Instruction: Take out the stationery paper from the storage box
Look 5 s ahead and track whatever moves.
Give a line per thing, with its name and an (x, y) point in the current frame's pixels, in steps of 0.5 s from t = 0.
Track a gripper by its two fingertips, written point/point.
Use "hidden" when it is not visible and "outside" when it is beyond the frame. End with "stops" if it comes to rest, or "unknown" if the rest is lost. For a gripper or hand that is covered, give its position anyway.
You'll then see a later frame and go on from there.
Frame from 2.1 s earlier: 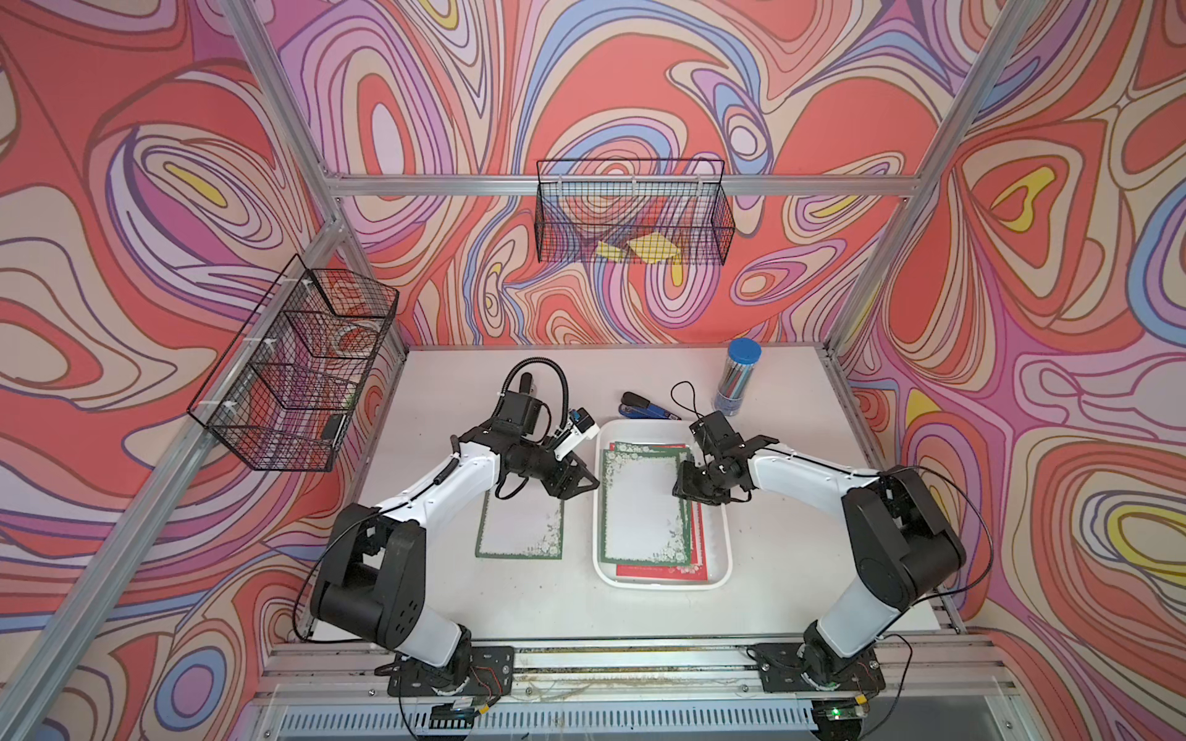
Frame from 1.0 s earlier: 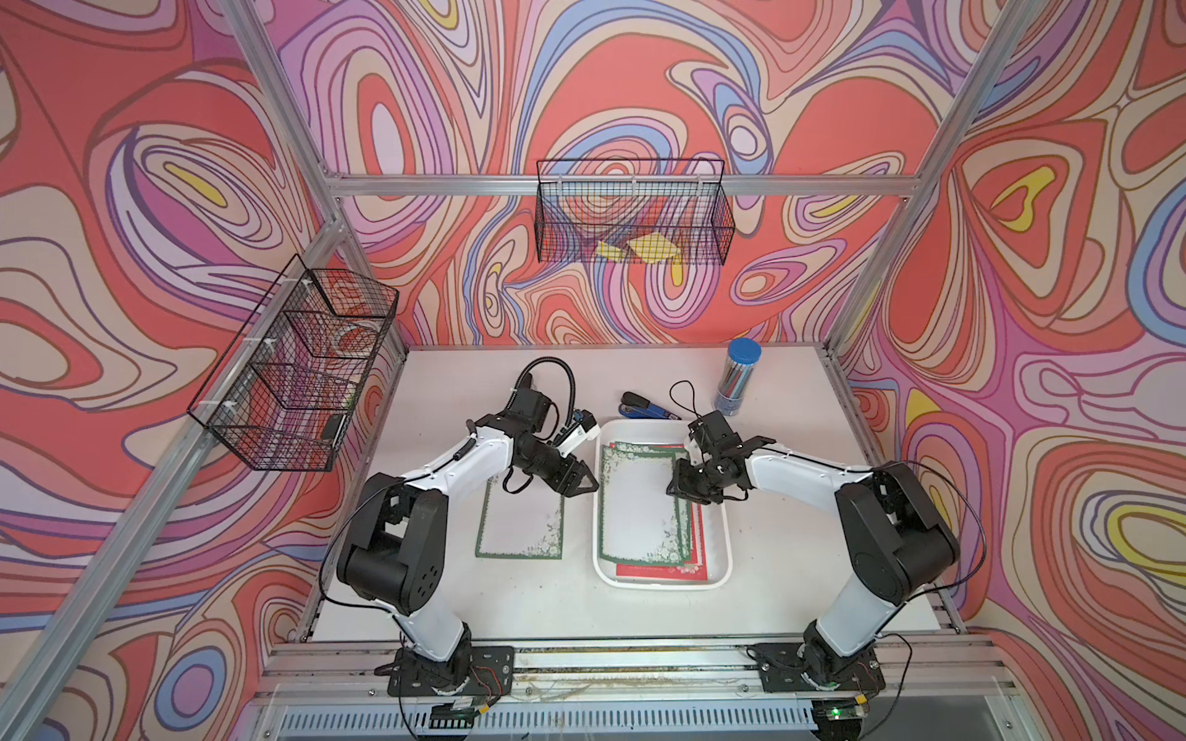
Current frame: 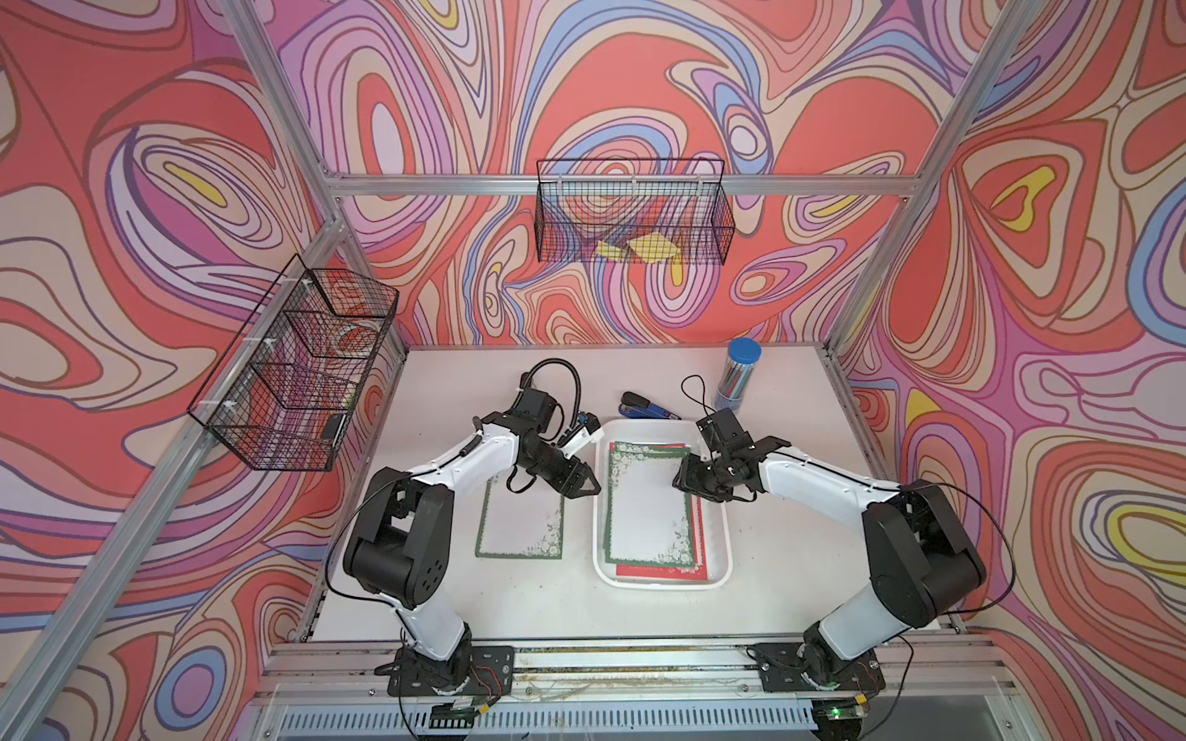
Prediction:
green-bordered stationery paper: (650, 504) (650, 504) (649, 504) (647, 504) (643, 504) (641, 504) (670, 458) (715, 408) (726, 385) (699, 383) (680, 398)
robot's left gripper: (586, 481)/(599, 491) (585, 481)/(599, 491) (585, 482)/(599, 493) (585, 482)/(599, 493) (586, 483)/(600, 493) (586, 484)/(600, 495) (584, 456)/(599, 475) (599, 430)/(610, 457) (616, 413)/(619, 441) stops
robot's right gripper: (673, 484)/(692, 490) (674, 486)/(692, 491) (672, 489)/(689, 494) (670, 489)/(682, 493) (659, 487)/(667, 490) (661, 497)/(661, 498) (680, 446)/(680, 446) (731, 395)/(732, 395) (767, 393)/(767, 393) (742, 391)/(742, 391) (729, 401)/(729, 401)

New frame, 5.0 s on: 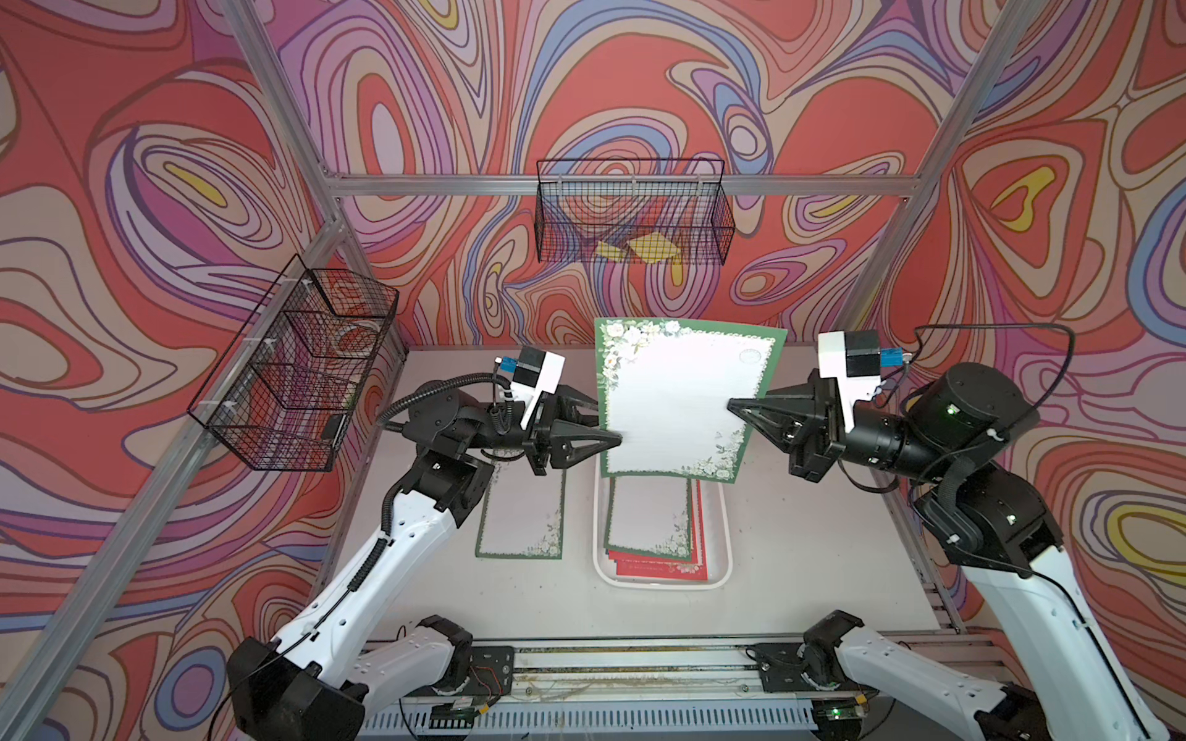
green-bordered stationery paper: (680, 398) (666, 410) (661, 413) (658, 410) (616, 423) (575, 450) (558, 469) (547, 469) (539, 482) (536, 485) (532, 493)
robot's left gripper: (623, 417)/(620, 439) (623, 433)/(622, 447) (623, 437)/(622, 440) (619, 431)/(619, 432) (584, 437)/(584, 437) (551, 461)/(552, 461) (541, 476)/(542, 476) (532, 475)/(532, 475) (526, 484)/(527, 484) (519, 485)/(519, 485) (511, 495)/(511, 495)
robot's right gripper: (729, 401)/(729, 401) (713, 410)/(713, 409) (707, 415)/(707, 414) (707, 405)/(717, 382) (727, 373)/(747, 353) (727, 370)/(749, 353) (719, 377)/(742, 361) (710, 383)/(732, 368) (709, 391)/(730, 376) (704, 399)/(725, 383) (697, 407)/(715, 392)

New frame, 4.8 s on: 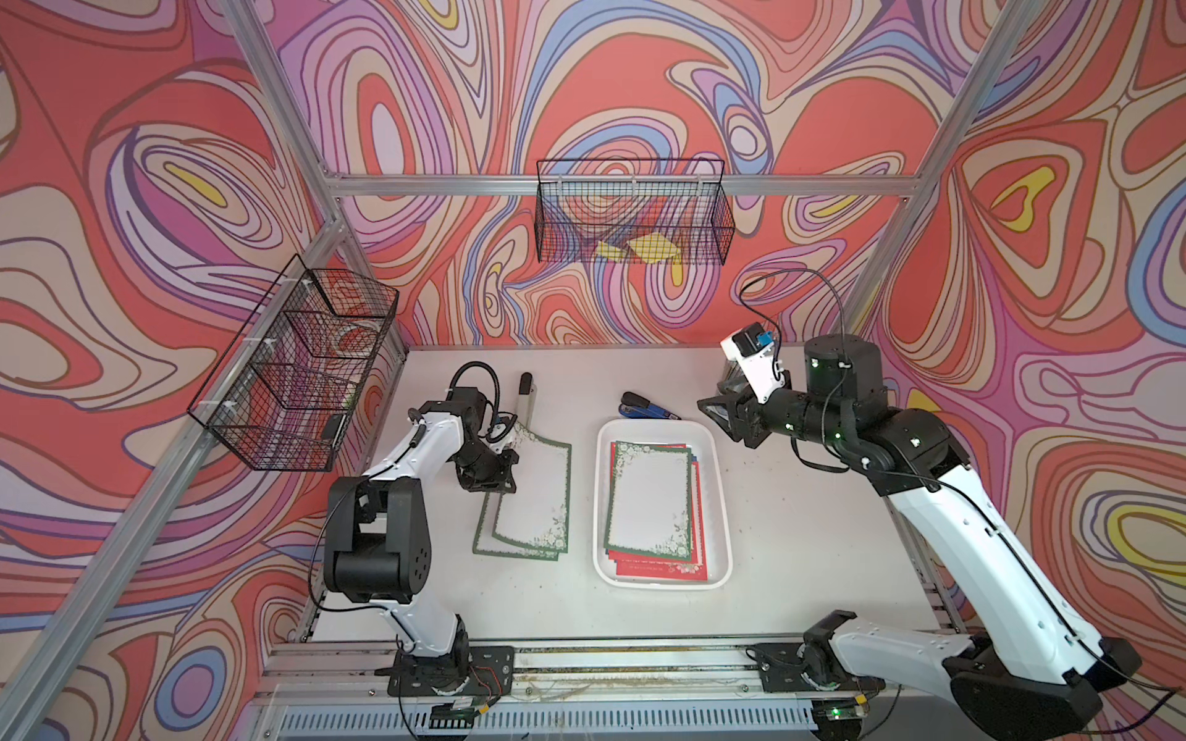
robot's left gripper: (513, 491)/(514, 490) (506, 493)/(511, 493) (481, 488)/(497, 489) (493, 465)/(508, 466) (530, 421)/(549, 429) (562, 418)/(576, 436) (566, 430)/(579, 444) (574, 428)/(588, 437) (593, 443)/(606, 451) stops
robot's right gripper: (699, 404)/(718, 389) (698, 407)/(716, 393) (697, 410)/(716, 397) (702, 418)/(719, 406) (690, 430)/(711, 425) (696, 451)/(721, 451) (695, 470)/(720, 472) (694, 475)/(713, 478) (686, 483)/(702, 487) (680, 493)/(696, 496) (679, 496)/(695, 500)

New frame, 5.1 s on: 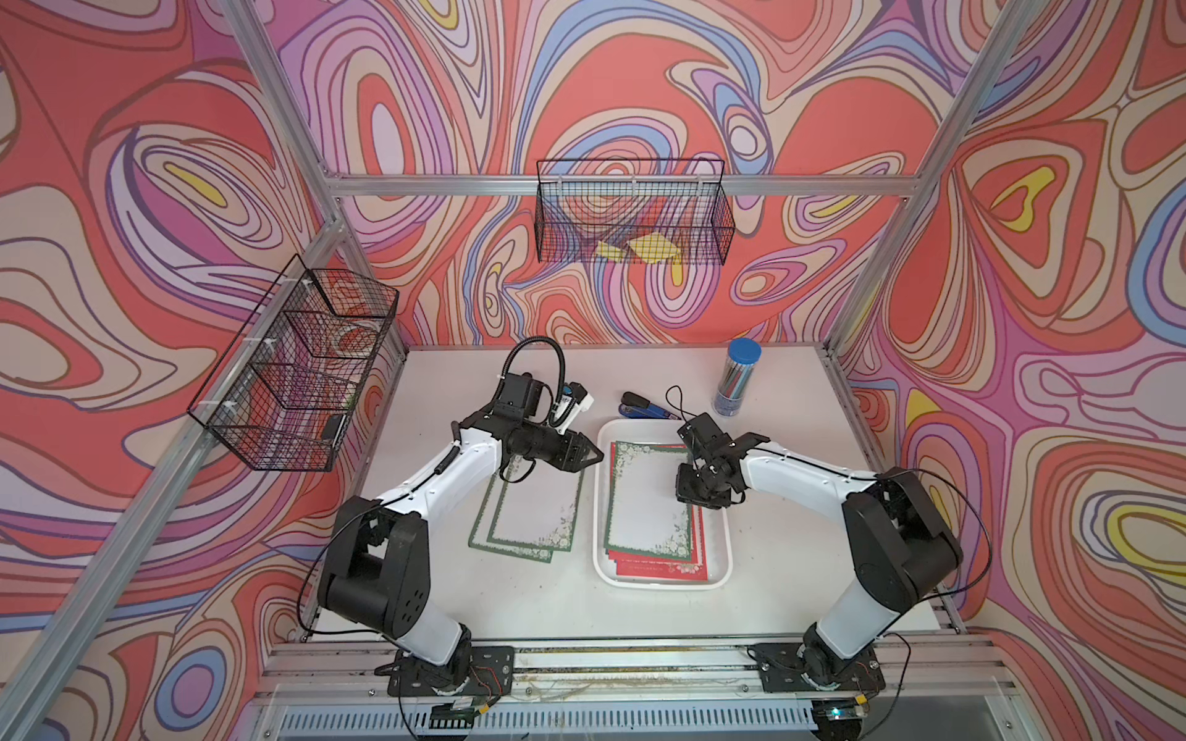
green-bordered stationery paper: (650, 500) (650, 500) (650, 500) (645, 498) (640, 498) (639, 498) (632, 494) (630, 496) (628, 492) (657, 483) (709, 458)
robot's right gripper: (678, 496)/(695, 500) (675, 499)/(693, 503) (675, 500)/(692, 504) (677, 500)/(686, 502) (671, 498)/(677, 499) (665, 498)/(676, 502) (657, 484)/(660, 485) (653, 495)/(659, 497) (652, 485)/(652, 485) (684, 461)/(684, 461) (722, 436)/(723, 436)

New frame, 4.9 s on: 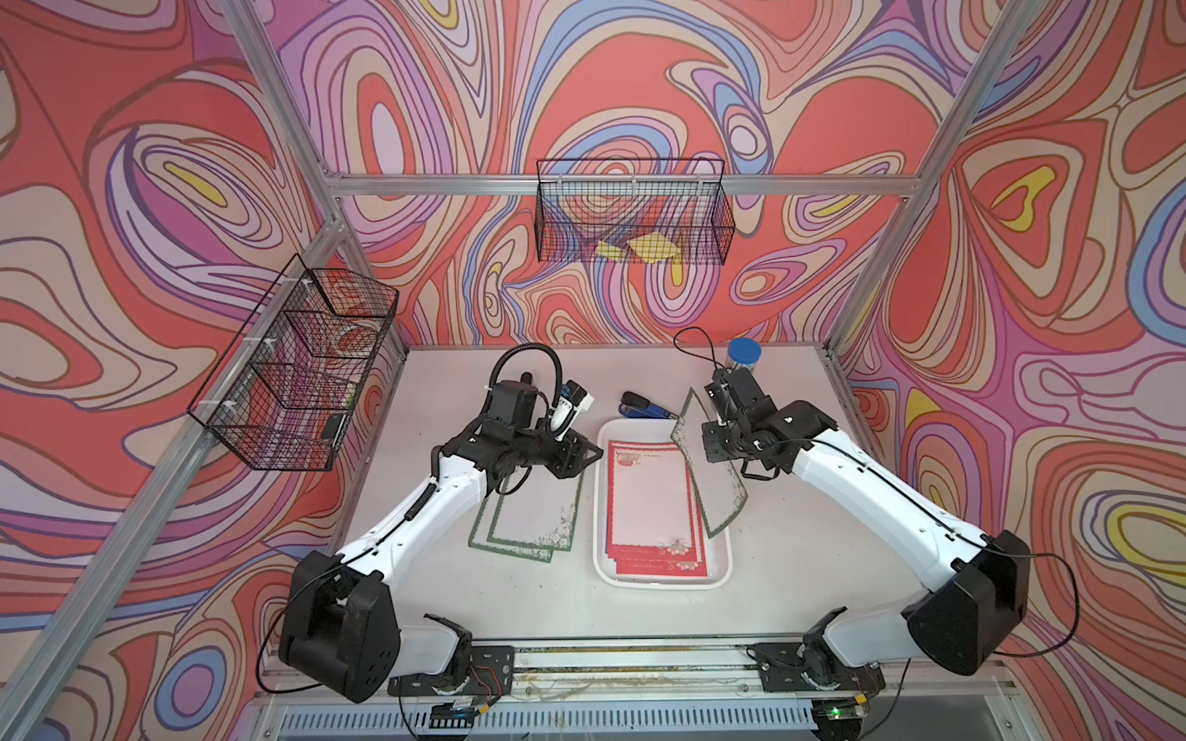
green-bordered stationery paper: (710, 463) (708, 435) (715, 391) (701, 371) (712, 345) (708, 343) (712, 349) (712, 343) (693, 337) (676, 328) (642, 357)
robot's left gripper: (586, 442)/(602, 454) (597, 427)/(612, 433) (647, 430)/(659, 429) (670, 410)/(674, 420) (669, 416)/(669, 437) (673, 409)/(669, 437) (673, 381)/(669, 406) (679, 374)/(678, 382) (672, 377)/(672, 377) (645, 361)/(645, 363) (617, 375)/(617, 375)
robot's right gripper: (720, 438)/(720, 438) (719, 414)/(720, 414) (727, 374)/(728, 374) (732, 353)/(732, 353) (753, 328)/(753, 328) (749, 328)/(749, 327) (745, 340)/(745, 340) (748, 336)/(748, 336) (748, 342)/(749, 342) (743, 344)/(744, 344) (739, 333)/(740, 333)

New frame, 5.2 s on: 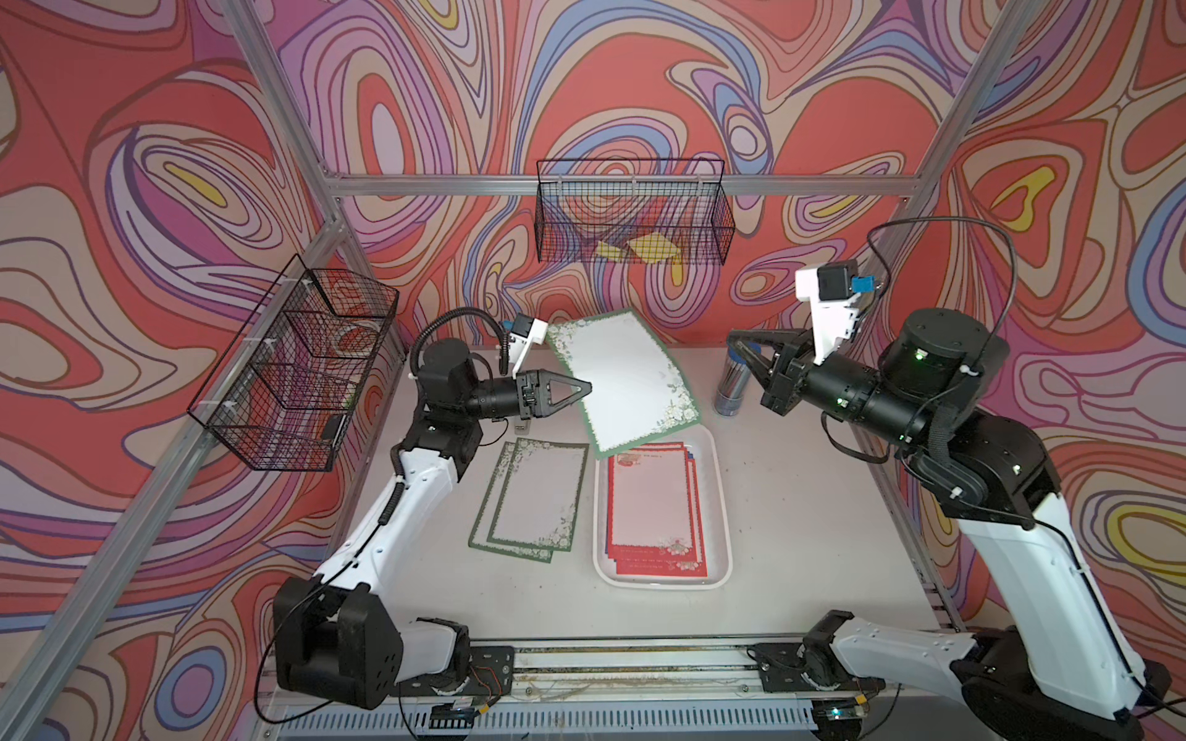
green-bordered stationery paper: (623, 382) (567, 450) (551, 466) (542, 478) (537, 487) (530, 492) stops
robot's left gripper: (590, 389)/(591, 389) (548, 453)/(548, 453) (523, 481)/(524, 481) (518, 479)/(519, 479) (514, 484)/(514, 484) (501, 489)/(506, 489) (485, 491)/(500, 493) (464, 443)/(482, 448) (473, 368)/(513, 383) (501, 379)/(535, 386) (545, 425)/(574, 436)
robot's right gripper: (728, 336)/(729, 336) (710, 344)/(710, 343) (709, 347)/(709, 347) (703, 363)/(703, 363) (698, 385)/(698, 385) (699, 386)/(699, 386) (697, 384)/(698, 384) (710, 378)/(726, 373) (714, 394)/(744, 388) (710, 413)/(737, 409) (699, 449)/(720, 449)

